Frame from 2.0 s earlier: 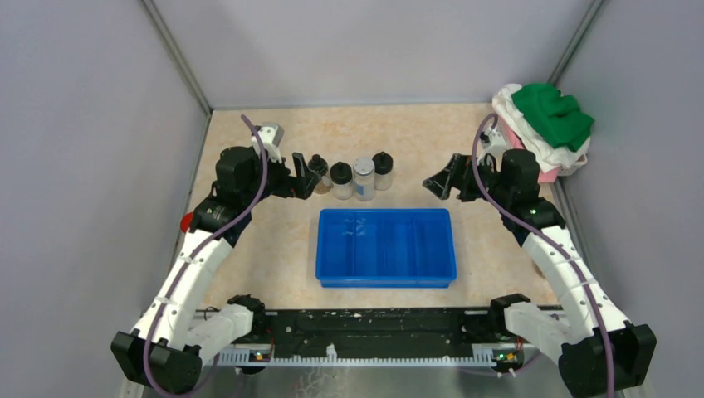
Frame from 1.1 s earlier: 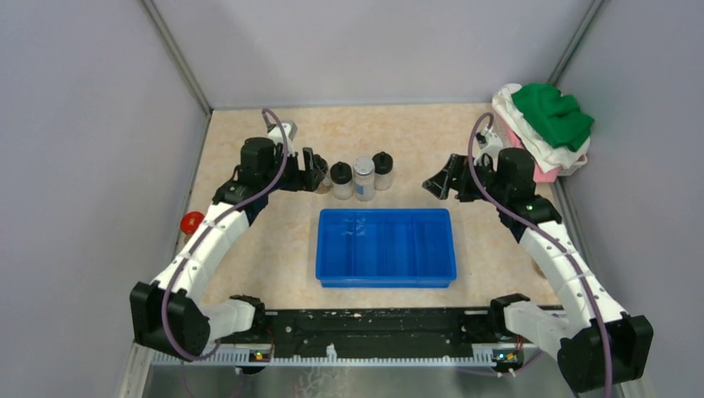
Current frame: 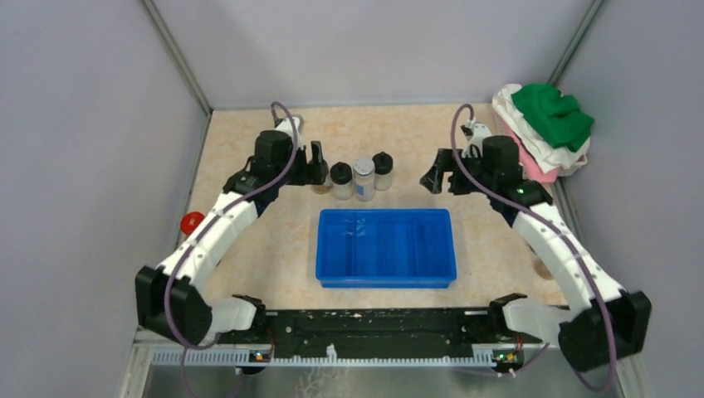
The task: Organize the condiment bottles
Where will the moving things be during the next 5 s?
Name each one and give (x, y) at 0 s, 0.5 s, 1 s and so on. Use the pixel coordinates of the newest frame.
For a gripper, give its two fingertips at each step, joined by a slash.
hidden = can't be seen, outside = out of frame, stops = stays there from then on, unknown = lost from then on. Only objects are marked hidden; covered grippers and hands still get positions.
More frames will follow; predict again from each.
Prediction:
black-capped brown spice bottle: (319, 174) (319, 174) (319, 174) (319, 174) (319, 174) (319, 174) (319, 174) (319, 174) (324, 173) (353, 196) (368, 223)
robot's left gripper: (299, 169)/(326, 170) (252, 177)/(285, 172) (255, 180)/(281, 173) (282, 186)/(305, 181) (281, 179)/(308, 176) (299, 170)/(326, 169) (307, 168)/(333, 168) (308, 168)/(328, 168) (306, 162)/(328, 164) (353, 190)/(375, 198) (360, 211)/(382, 219)
robot's right gripper: (421, 180)/(448, 178) (478, 180)/(515, 189) (504, 188)/(536, 205) (429, 192)/(453, 195) (410, 173)/(435, 175) (409, 174)/(434, 175) (409, 181)/(433, 182) (409, 185)/(433, 186) stops

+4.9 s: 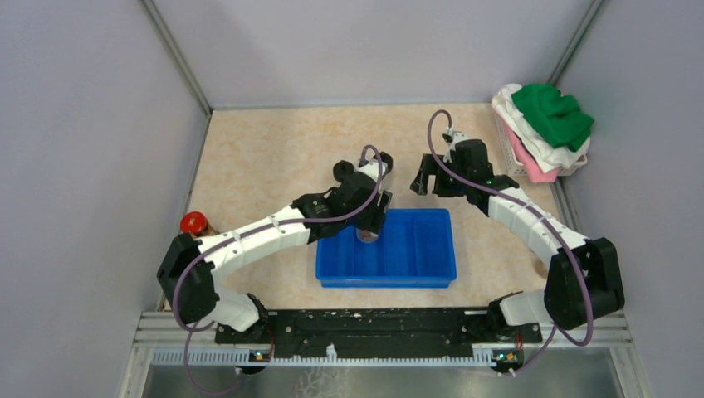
silver-lidded jar with blue label: (365, 179) (365, 179) (365, 179) (365, 179) (365, 179) (365, 179) (365, 179) (365, 179) (365, 179) (371, 171) (384, 163)
robot's left gripper: (361, 210)/(383, 219) (363, 212)/(385, 219) (357, 212)/(386, 221) (337, 169)/(372, 176) (310, 164)/(339, 167) (288, 170)/(317, 168) (290, 180)/(318, 178) stops
robot's right gripper: (412, 185)/(437, 186) (415, 192)/(440, 193) (414, 195)/(440, 196) (412, 188)/(436, 190) (401, 170)/(425, 169) (359, 180)/(381, 168) (355, 176)/(377, 165) (353, 176)/(374, 165) (354, 172)/(370, 165) (358, 168)/(375, 160) (377, 157)/(396, 146)

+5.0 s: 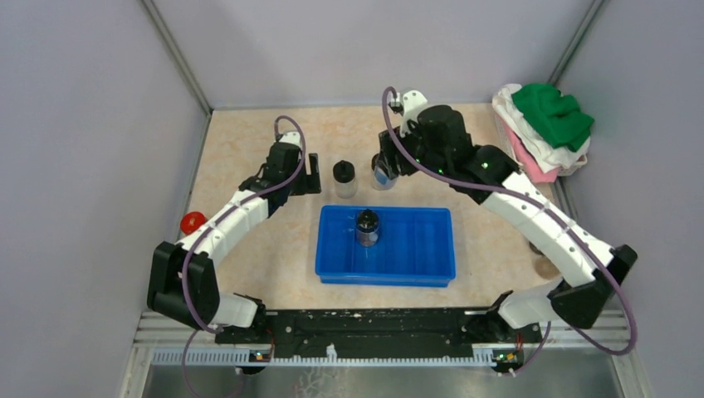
silver-lidded jar with blue label: (386, 165) (391, 215) (381, 248) (370, 255) stops
robot's left gripper: (291, 184)/(318, 183) (292, 186)/(319, 185) (293, 186)/(319, 185) (293, 188)/(319, 187) (294, 188)/(320, 187) (295, 188)/(321, 187) (295, 188)/(321, 187) (298, 169)/(325, 169) (301, 178)/(327, 178) stops
robot's right gripper: (378, 160)/(398, 150) (394, 212)/(409, 197) (373, 256)/(378, 235) (356, 256)/(359, 235) (359, 260)/(363, 241) (358, 255)/(364, 230) (361, 232)/(373, 204) (394, 154)/(421, 144) (377, 162)/(400, 150) (372, 175)/(390, 166) (369, 164)/(388, 155)

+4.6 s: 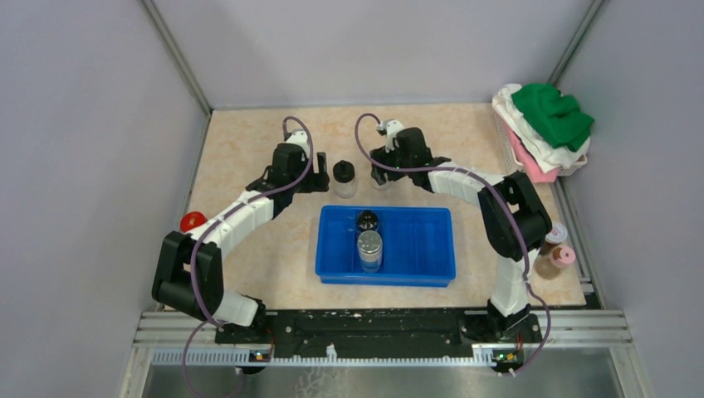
black-capped clear shaker bottle: (383, 170) (386, 165) (389, 161) (403, 165) (409, 203) (400, 209) (401, 225) stops
robot's left gripper: (302, 179)/(328, 179) (303, 179)/(329, 179) (302, 178)/(327, 178) (301, 177)/(327, 178) (304, 179)/(330, 180) (304, 181)/(329, 182) (305, 182)/(331, 183) (305, 182)/(331, 183) (311, 182)/(336, 183) (328, 180)/(352, 185) (339, 175)/(363, 182)
robot's right gripper: (372, 174)/(389, 166) (370, 159)/(384, 153) (376, 159)/(391, 152) (395, 145)/(414, 137) (397, 191)/(414, 183) (388, 194)/(405, 185) (392, 217)/(409, 208) (389, 212)/(406, 203) (382, 210)/(406, 197) (389, 202)/(417, 189) (396, 203)/(424, 190)

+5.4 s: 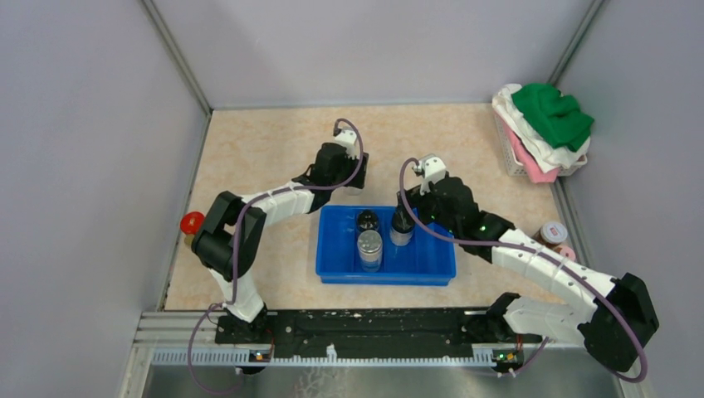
black-capped clear shaker bottle: (352, 177) (353, 176) (356, 152) (388, 208) (402, 247) hidden hidden hidden hidden (401, 250) (401, 250)
robot's left gripper: (341, 166)/(365, 173) (344, 163)/(364, 168) (342, 142)/(363, 150) (385, 173)/(406, 190) (402, 231)/(420, 249) (403, 230)/(423, 246) (402, 229)/(422, 243) (396, 232)/(416, 245) (397, 228)/(423, 246) (404, 200)/(432, 218) (334, 205)/(360, 211)
robot's right gripper: (397, 207)/(424, 195) (397, 212)/(423, 199) (405, 206)/(433, 195) (432, 192)/(465, 187) (458, 184)/(496, 185) (456, 190)/(494, 191) (452, 197)/(489, 196) (451, 201)/(487, 200) (449, 203)/(485, 202) (447, 207)/(481, 207) (439, 223)/(470, 224)

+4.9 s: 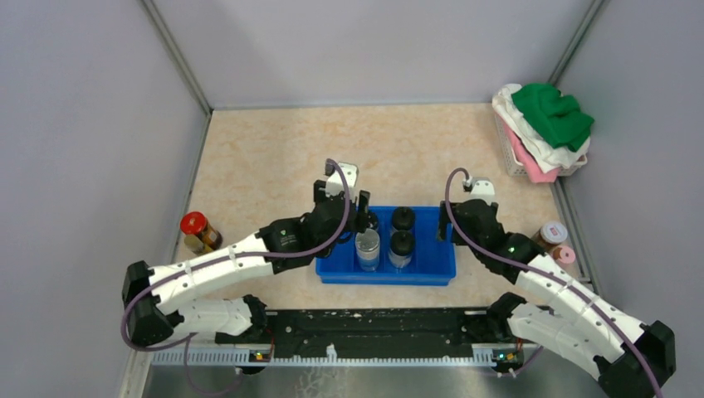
black-capped brown spice bottle: (367, 228) (367, 228) (367, 228) (367, 228) (367, 228) (367, 228) (367, 221) (366, 202) (363, 185) (361, 175) (359, 168)
silver-lidded jar with blue label: (368, 250) (370, 250) (368, 250) (368, 250) (368, 250) (368, 250) (369, 243) (368, 224) (365, 206) (363, 193) (360, 186)
black-capped clear shaker bottle: (401, 227) (401, 227) (401, 227) (401, 227) (401, 227) (401, 227) (402, 220) (401, 201) (398, 184) (395, 174) (392, 166)
black-capped clear shaker bottle: (401, 250) (401, 250) (401, 250) (401, 250) (401, 250) (401, 250) (401, 243) (400, 225) (396, 208) (393, 196) (391, 188)
blue divided bin: (385, 245) (385, 245) (385, 245) (385, 245) (385, 245) (385, 245) (385, 239) (384, 221) (381, 205) (379, 193) (376, 186)
robot's left gripper: (339, 199)/(366, 206) (325, 222)/(353, 228) (308, 227)/(337, 229) (312, 236)/(339, 238) (316, 238)/(336, 239) (321, 239)/(326, 240) (321, 235)/(325, 235) (319, 215)/(324, 215) (320, 199)/(324, 199) (319, 191)/(323, 191) (317, 185)/(322, 185)
robot's right gripper: (440, 223)/(470, 224) (438, 223)/(468, 224) (435, 224)/(465, 225) (433, 227)/(459, 228) (435, 232)/(451, 232) (445, 232)/(449, 232) (445, 230)/(449, 230) (444, 211)/(448, 211) (438, 192)/(442, 192) (432, 181)/(436, 181) (429, 174)/(433, 174)

